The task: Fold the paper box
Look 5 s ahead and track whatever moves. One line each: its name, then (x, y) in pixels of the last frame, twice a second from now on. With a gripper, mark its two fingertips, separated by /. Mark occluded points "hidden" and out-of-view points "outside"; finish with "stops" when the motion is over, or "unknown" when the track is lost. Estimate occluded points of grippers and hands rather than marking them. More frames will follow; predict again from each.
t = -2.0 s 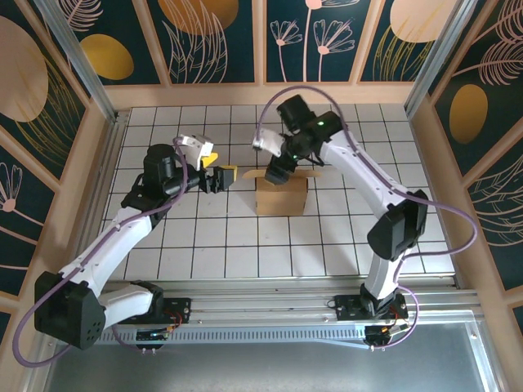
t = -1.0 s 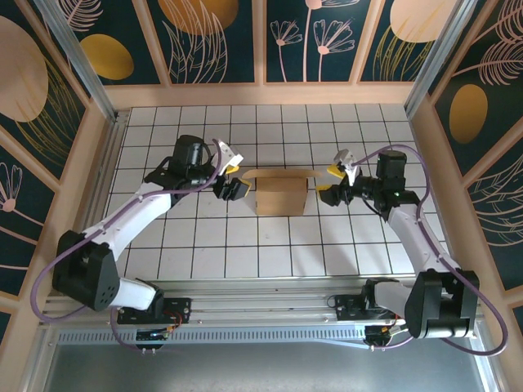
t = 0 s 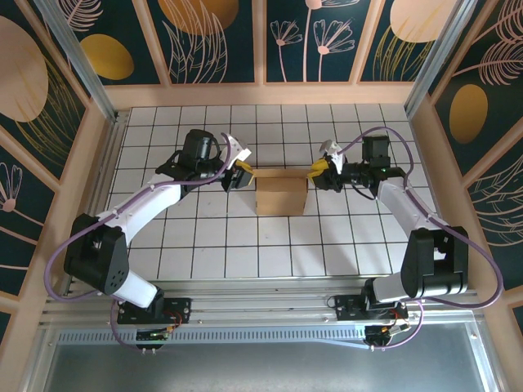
brown cardboard box: (282, 192) (282, 192) (279, 194) (280, 194) (275, 187) (274, 185) (274, 186) (275, 188) (278, 183) (266, 165) (275, 170)
robot's left gripper: (250, 169)/(254, 175) (249, 174)/(252, 178) (253, 172)/(255, 174) (255, 172)/(255, 172) (251, 163)/(252, 163) (251, 161)/(251, 161) (249, 166)/(249, 166) (248, 171)/(248, 171) (248, 172)/(248, 172) (250, 164)/(251, 164) (253, 166)/(261, 168)
robot's right gripper: (308, 176)/(311, 169) (308, 176)/(310, 172) (305, 175)/(306, 173) (305, 171)/(306, 171) (301, 168)/(302, 167) (300, 167)/(300, 167) (298, 169)/(299, 169) (292, 175)/(299, 172) (291, 181)/(313, 173) (303, 176)/(324, 171) (292, 168)/(306, 170)

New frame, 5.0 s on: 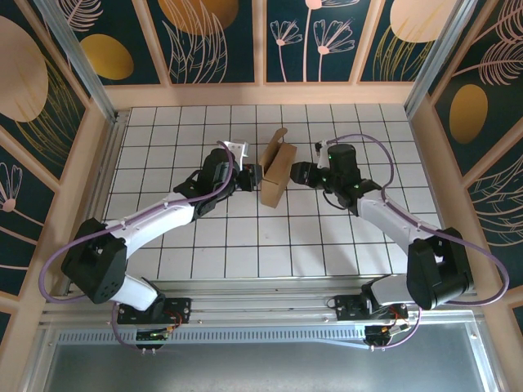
brown cardboard box: (275, 170) (275, 170) (272, 172) (263, 177) (263, 175) (267, 173) (268, 173) (261, 174) stops
robot's left gripper: (253, 167)/(260, 168) (237, 131)/(254, 133) (268, 149)/(277, 148) (283, 144)/(287, 145) (240, 120)/(247, 121) (251, 167)/(252, 167) (266, 165)/(267, 165) (278, 134)/(280, 135) (226, 116)/(231, 118) (225, 155)/(237, 161) (226, 169)/(236, 172)
robot's right gripper: (292, 170)/(306, 171) (296, 163)/(306, 165) (287, 160)/(293, 163) (275, 165)/(278, 169) (272, 166)/(276, 170) (273, 166)/(277, 170) (282, 165)/(284, 168) (265, 172)/(271, 181) (294, 137)/(311, 133) (286, 157)/(293, 145) (284, 155)/(287, 149)

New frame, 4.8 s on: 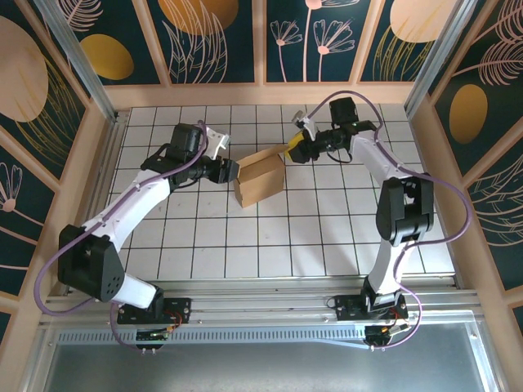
robot's left gripper: (226, 164)/(238, 169) (225, 172)/(230, 173) (223, 170)/(226, 171) (223, 164)/(225, 164) (223, 164)/(225, 165) (227, 161)/(227, 161) stops
robot's right gripper: (285, 154)/(288, 146) (280, 153)/(282, 150) (275, 149)/(275, 149) (276, 155)/(276, 155) (278, 152)/(278, 152) (279, 150)/(279, 150) (278, 152)/(279, 152) stops

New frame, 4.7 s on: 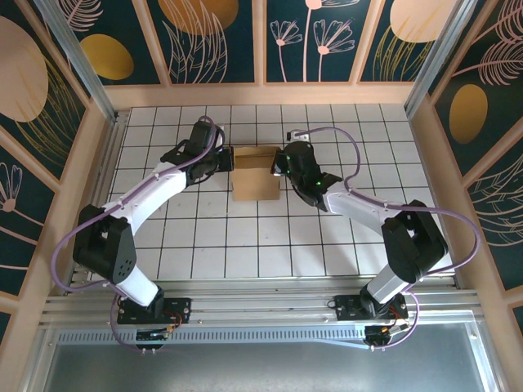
brown cardboard box: (256, 174) (256, 175) (256, 176) (256, 177) (254, 179) (251, 180) (250, 180) stops
robot's left gripper: (230, 159)/(230, 159) (231, 161)/(231, 161) (231, 164)/(231, 164) (233, 163)/(233, 163) (228, 166)/(228, 166) (223, 167)/(223, 167) (223, 167)/(223, 167) (224, 169)/(224, 169) (221, 173)/(225, 172) (218, 175)/(226, 174) (220, 175)/(231, 175)
robot's right gripper: (279, 154)/(279, 154) (279, 157)/(280, 157) (280, 160)/(280, 160) (280, 161)/(281, 161) (278, 162)/(279, 162) (275, 164)/(275, 164) (274, 165)/(274, 165) (274, 166)/(275, 166) (270, 175)/(277, 175) (269, 175)/(282, 174) (277, 152)/(289, 152)

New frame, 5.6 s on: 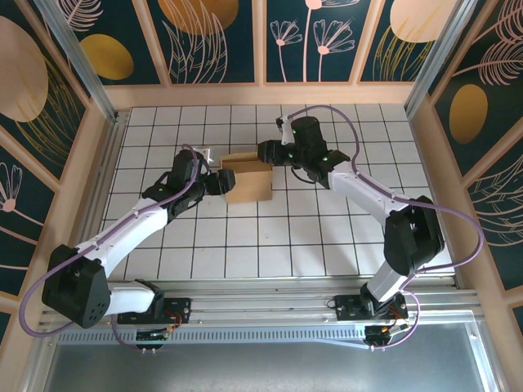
brown cardboard box: (248, 178) (248, 180) (247, 181) (247, 181) (247, 181) (249, 189) (251, 199) (253, 209) (251, 208) (252, 196) (253, 184)
robot's left gripper: (214, 177)/(231, 176) (207, 169)/(224, 166) (202, 169)/(214, 164) (211, 168)/(223, 164) (217, 171)/(224, 168) (218, 174)/(225, 171) (223, 178)/(228, 176) (220, 225)/(229, 222) (219, 210)/(232, 207) (233, 189)/(241, 186) (223, 172)/(235, 168)
robot's right gripper: (259, 149)/(269, 149) (260, 149)/(266, 148) (261, 158)/(264, 157) (261, 160)/(266, 158) (265, 158)/(278, 157) (273, 169)/(277, 170) (273, 171)/(277, 171) (274, 226)/(281, 226) (269, 218)/(276, 221) (276, 176)/(280, 178) (289, 157)/(299, 161)

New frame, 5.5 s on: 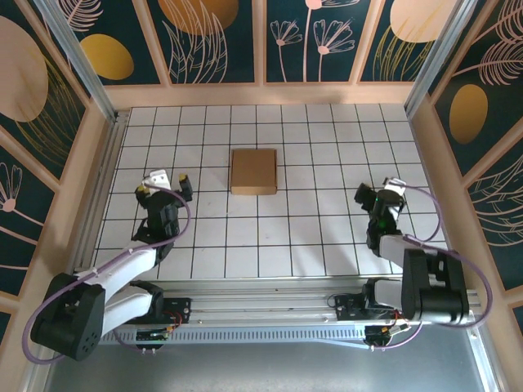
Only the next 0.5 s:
robot's left gripper: (148, 183)/(178, 176) (132, 190)/(161, 182)
robot's right gripper: (367, 185)/(391, 196) (355, 177)/(382, 182)

